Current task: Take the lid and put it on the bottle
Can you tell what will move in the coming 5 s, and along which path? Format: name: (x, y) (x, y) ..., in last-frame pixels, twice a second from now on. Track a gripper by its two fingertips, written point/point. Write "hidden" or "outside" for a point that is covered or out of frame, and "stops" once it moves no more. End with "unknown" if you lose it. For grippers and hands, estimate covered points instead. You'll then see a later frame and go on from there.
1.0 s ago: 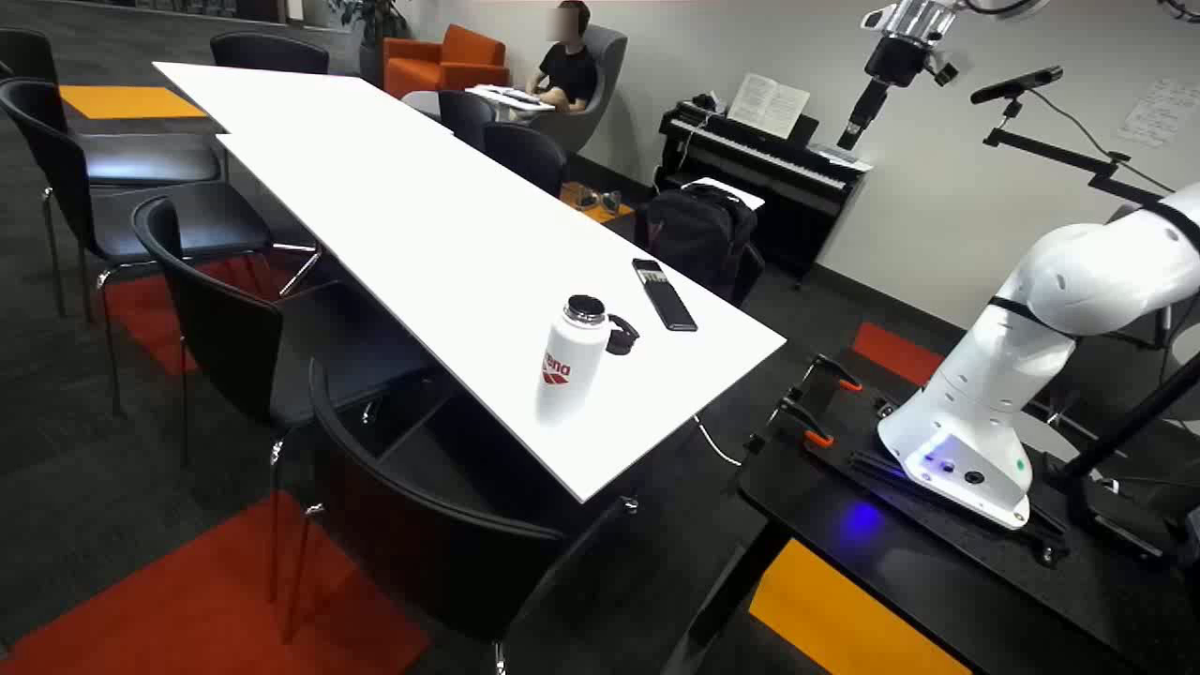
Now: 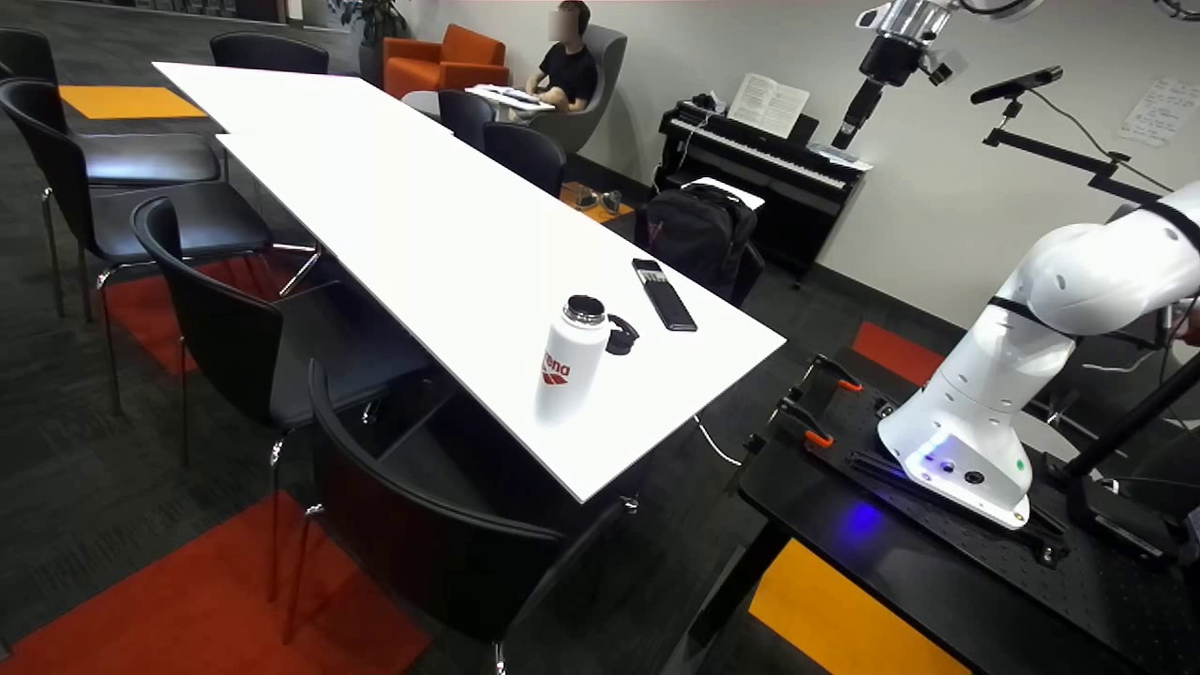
black bottle lid with handle: (621, 336) (621, 336) (621, 336) (621, 336) (621, 336) (621, 336) (621, 336) (621, 336) (623, 334) (621, 299) (637, 261)
gripper: (838, 146)/(836, 147) (756, 160)/(742, 164) (715, 206)/(698, 213) (706, 214)/(685, 219) (662, 261)/(635, 267) (651, 298)/(624, 307) (643, 313)/(618, 326) (631, 319)/(615, 329) (624, 324)/(618, 327) (621, 289)/(616, 292) (637, 243)/(633, 246)

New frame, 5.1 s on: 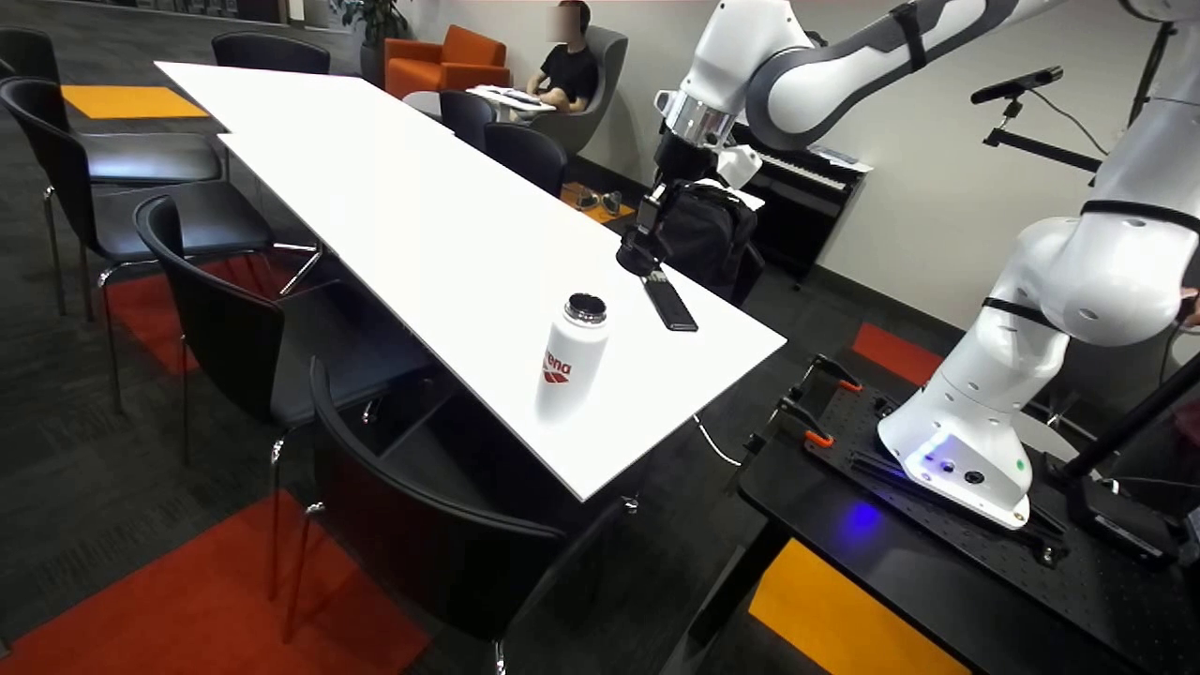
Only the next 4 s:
black bottle lid with handle: (641, 251) (623, 243) (607, 240) (600, 257) (597, 279) (595, 287) (592, 290) stops
gripper: (642, 239)/(638, 243) (627, 239)/(623, 242) (610, 219)/(606, 221) (598, 245)/(594, 249) (597, 266)/(592, 271) (594, 273)/(590, 278) (585, 274)/(581, 280) (588, 261)/(573, 280) (598, 200)/(576, 212)

